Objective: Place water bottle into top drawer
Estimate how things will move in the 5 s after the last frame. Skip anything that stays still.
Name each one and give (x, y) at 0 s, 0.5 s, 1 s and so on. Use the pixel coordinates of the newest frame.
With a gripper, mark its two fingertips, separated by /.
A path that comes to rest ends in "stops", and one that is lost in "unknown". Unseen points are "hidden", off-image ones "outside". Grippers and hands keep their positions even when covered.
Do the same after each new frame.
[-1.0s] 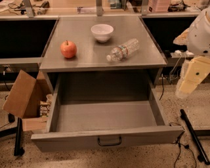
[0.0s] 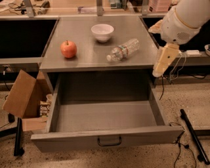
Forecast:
clear plastic water bottle: (124, 50) (124, 50) (124, 50) (124, 50) (124, 50) (124, 50) (124, 50) (124, 50) (124, 51) (123, 54) (125, 55)
robot gripper: (157, 75)/(149, 31) (148, 73)/(142, 32) (143, 71)/(136, 33) (139, 69)/(132, 32) (135, 67)/(128, 31) (132, 66)/(125, 33) (129, 66)/(122, 34) (127, 66)/(120, 36) (124, 65)/(118, 42) (122, 61)/(119, 47) (123, 61)/(120, 48)

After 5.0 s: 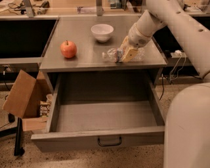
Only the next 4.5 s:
clear plastic water bottle: (125, 55) (127, 58) (127, 59) (130, 66) (133, 79) (132, 92) (131, 104) (131, 111) (130, 110) (133, 111)
robot gripper: (123, 61)/(120, 48) (126, 65)/(123, 51) (126, 66)/(123, 52) (128, 73)/(126, 58) (130, 87)/(129, 72) (129, 98)/(128, 84) (128, 110)/(127, 96) (127, 118)/(126, 104) (127, 117)/(126, 104) (130, 120)/(129, 95)

